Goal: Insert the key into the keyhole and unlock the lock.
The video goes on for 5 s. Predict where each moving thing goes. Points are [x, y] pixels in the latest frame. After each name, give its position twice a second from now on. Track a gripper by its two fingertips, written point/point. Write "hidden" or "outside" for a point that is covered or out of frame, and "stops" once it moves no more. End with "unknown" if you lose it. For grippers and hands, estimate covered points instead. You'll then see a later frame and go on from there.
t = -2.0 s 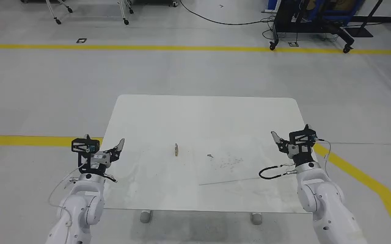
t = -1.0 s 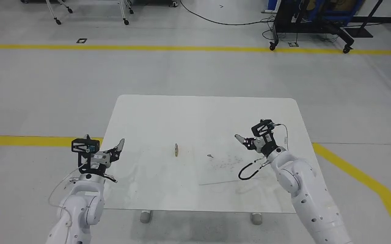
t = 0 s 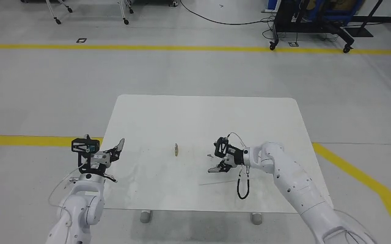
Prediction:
small silver key: [210, 156] hidden hidden hidden [208, 149] [212, 147] [217, 146] [221, 144] [221, 141] [218, 141] [215, 133]
thin whitish sheet: [228, 165] [228, 164] [228, 164] [228, 164] [228, 164] [229, 166] [231, 167] [233, 170] [236, 176] stops
robot's left gripper: [87, 136]/[127, 140] [87, 136]/[127, 140] [87, 136]/[127, 140] [87, 136]/[127, 140] [118, 119]/[155, 138] [172, 122]/[194, 152] [189, 127]/[203, 156] [191, 126]/[206, 154] [192, 122]/[208, 149] [147, 100]/[179, 120] [149, 97]/[185, 114]
robot's right gripper: [209, 174]/[215, 144] [208, 163]/[211, 148] [208, 153]/[209, 153] [208, 149]/[208, 149] [207, 149]/[207, 148] [213, 148]/[213, 148] [215, 147]/[215, 146] [221, 144]/[221, 143] [221, 141]/[222, 141] [217, 141]/[217, 140] [215, 135]/[215, 135]

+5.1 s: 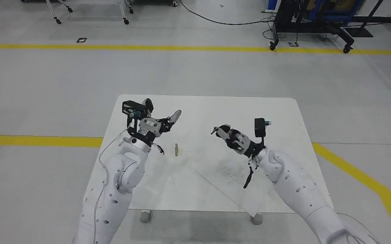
small silver key: [214, 131] [216, 126] [206, 127] [201, 125] [199, 125] [197, 126] [195, 126] [192, 126] [190, 125] [195, 138] [201, 155]
robot's left gripper: [149, 101]/[182, 113] [161, 107]/[187, 120] [179, 120]/[188, 123] [192, 125]/[199, 128] [194, 127]/[199, 128] [196, 127]/[196, 127] [194, 125]/[194, 125] [190, 122]/[190, 122] [189, 123]/[189, 123] [199, 147]/[199, 147] [202, 152]/[202, 152]
robot's right gripper: [217, 129]/[217, 129] [223, 120]/[223, 120] [210, 123]/[210, 123] [204, 122]/[204, 122] [202, 122]/[202, 122] [199, 125]/[199, 125] [198, 126]/[198, 126] [204, 128]/[196, 128] [209, 128]/[198, 127] [207, 147]/[207, 144] [203, 151]/[202, 151]

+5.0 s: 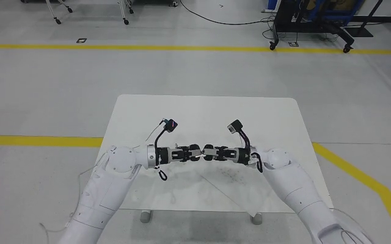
small silver key: [201, 155] [207, 149] [214, 143] [225, 135] [236, 126] [243, 121] [243, 121] [243, 121] [239, 119] [225, 113] [223, 111]
brass padlock: [177, 149] hidden hidden hidden hidden [177, 150] [178, 153] [179, 144] [176, 127] [179, 131] [184, 133]
robot's left gripper: [202, 152]/[202, 152] [202, 153]/[203, 153] [197, 147]/[203, 148] [189, 137]/[199, 146] [170, 145]/[195, 157] [175, 146]/[188, 151] [178, 148]/[178, 148] [183, 136]/[183, 136] [177, 119]/[177, 119] [181, 124]/[181, 124] [189, 128]/[189, 127]
robot's right gripper: [203, 151]/[202, 151] [202, 154]/[202, 154] [215, 141]/[215, 141] [245, 119]/[245, 120] [245, 119]/[245, 120] [245, 119]/[245, 120] [245, 119]/[245, 120] [245, 119]/[245, 120] [244, 118]/[244, 118] [228, 112]/[228, 112] [220, 112]/[220, 112]

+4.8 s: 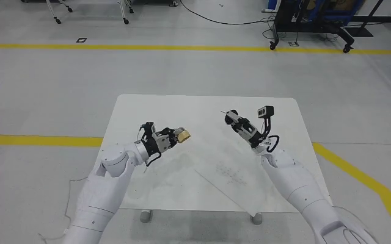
small silver key: [225, 113] [221, 107] [206, 113] [195, 126] [196, 134] [205, 145] [206, 148] stops
brass padlock: [182, 135] [186, 129] [188, 135] [189, 136] [192, 140] [196, 144] [197, 146] stops
robot's left gripper: [185, 130]/[185, 129] [190, 123]/[190, 123] [191, 130]/[191, 130] [193, 132]/[193, 132] [197, 135]/[197, 135] [201, 141]/[201, 140] [202, 143]/[202, 143] [202, 145]/[202, 144] [202, 145]/[202, 145] [204, 147]/[204, 147] [201, 144]/[201, 143]
robot's right gripper: [227, 112]/[227, 112] [224, 106]/[224, 106] [213, 109]/[212, 109] [194, 129]/[194, 129] [196, 133]/[196, 133] [206, 146]/[205, 146] [205, 150]/[205, 149] [204, 151]/[204, 151] [207, 148]/[207, 148] stops

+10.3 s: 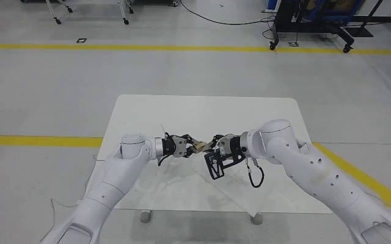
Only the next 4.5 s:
small silver key: [205, 147] [205, 147] [205, 147] [204, 148] [205, 148] [205, 148] [201, 138] [196, 129] stops
brass padlock: [199, 146] [199, 147] [199, 148] [199, 148] [200, 148] [199, 148] [195, 138] [190, 126] stops
robot's left gripper: [204, 144]/[204, 143] [205, 145]/[205, 144] [205, 146]/[205, 145] [206, 146]/[206, 146] [205, 146]/[205, 145] [205, 145]/[205, 145] [204, 142]/[204, 141] [191, 118]/[191, 118] stops
robot's right gripper: [205, 150]/[204, 150] [205, 149]/[205, 149] [204, 150]/[204, 150] [205, 149]/[205, 149] [209, 160]/[201, 137] [205, 151]/[205, 151] [204, 150]/[201, 139] [202, 159]/[200, 116] [199, 139]/[203, 122] [197, 139]/[198, 127]

